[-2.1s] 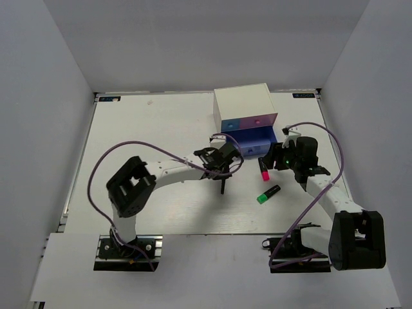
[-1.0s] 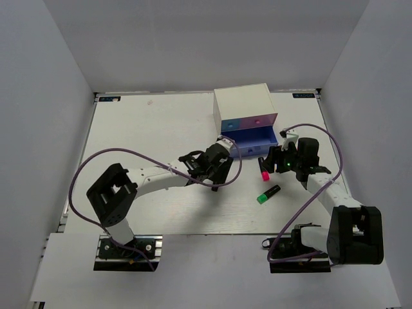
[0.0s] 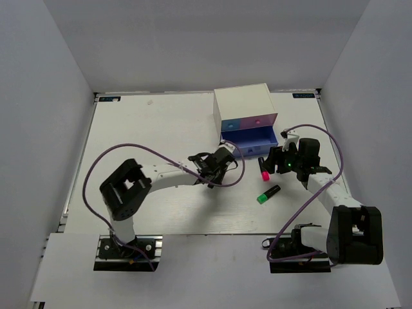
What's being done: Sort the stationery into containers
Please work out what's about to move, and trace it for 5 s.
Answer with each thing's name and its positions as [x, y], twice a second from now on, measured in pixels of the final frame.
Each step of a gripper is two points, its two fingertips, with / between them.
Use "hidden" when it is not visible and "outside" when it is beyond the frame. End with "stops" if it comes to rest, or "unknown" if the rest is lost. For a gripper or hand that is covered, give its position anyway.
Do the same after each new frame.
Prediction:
orange-capped black highlighter: [215, 176] hidden hidden hidden [237, 145] stops
pink-capped black highlighter: [264, 169] [264, 169] [264, 169] [264, 169] [264, 169] [261, 169] [254, 165] [256, 137] [258, 142] stops
robot's left gripper: [213, 175]/[219, 178] [228, 141]/[233, 146] [239, 129]/[243, 135] [237, 127]/[246, 139] [214, 126]/[234, 135] [185, 159]/[206, 155] [186, 165]/[206, 160] [187, 168]/[208, 164] [186, 170]/[206, 166] stops
robot's right gripper: [263, 164]/[274, 162] [262, 165]/[272, 162] [261, 165]/[273, 161] [261, 168]/[273, 164] [260, 174]/[269, 171] [262, 173]/[267, 171] [256, 170]/[259, 165] [257, 143]/[260, 134] [256, 144]/[256, 144] [260, 200]/[258, 192] [266, 206]/[260, 192]

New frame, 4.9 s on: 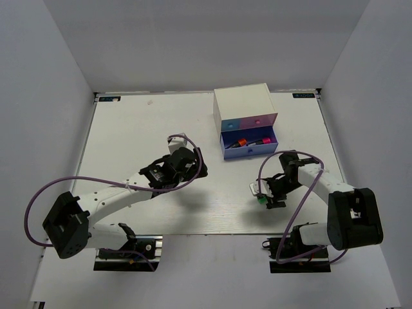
green-capped black highlighter: [269, 196] [267, 192] [261, 160] [254, 138] hidden hidden hidden hidden hidden hidden hidden
wide blue drawer: [249, 142] [249, 142] [249, 142] [249, 142] [249, 142] [249, 142] [248, 136] [246, 131] [245, 128] [243, 124] [242, 120]
robot's right gripper: [266, 207]/[260, 193] [263, 195]/[262, 192] [255, 160]/[255, 154] [249, 139]/[251, 129] [245, 143]/[245, 143] [245, 151]/[245, 151] [249, 144]/[249, 144] [244, 137]/[244, 137] [238, 137]/[238, 137] [237, 133]/[237, 133] [238, 128]/[238, 127]

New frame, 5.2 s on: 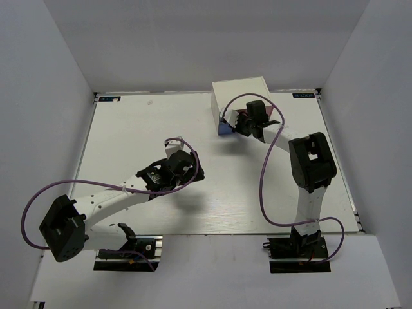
white drawer cabinet: [241, 106] [241, 106] [241, 106] [241, 106] [241, 106] [242, 106] [242, 108] [240, 118] [239, 122] stops
wide blue drawer: [241, 119] [241, 119] [241, 119] [241, 119] [241, 119] [241, 119] [241, 122] [238, 131] [237, 136] stops
robot's left gripper: [182, 176]/[202, 171] [184, 174]/[204, 169] [195, 153]/[214, 147] [201, 113]/[220, 104] [199, 115]/[216, 105] [204, 115]/[221, 106] [206, 118]/[223, 109] [199, 129]/[217, 121] [199, 130]/[217, 123] [199, 116]/[217, 111] [172, 128]/[192, 126]
robot's right gripper: [237, 127]/[238, 126] [240, 140]/[240, 140] [271, 124]/[273, 123] [267, 98]/[278, 96] [270, 99]/[279, 98] [269, 100]/[273, 100] [270, 104]/[271, 104] [268, 118]/[269, 118] [261, 127]/[273, 128] [270, 117]/[287, 114] [283, 125]/[303, 122]

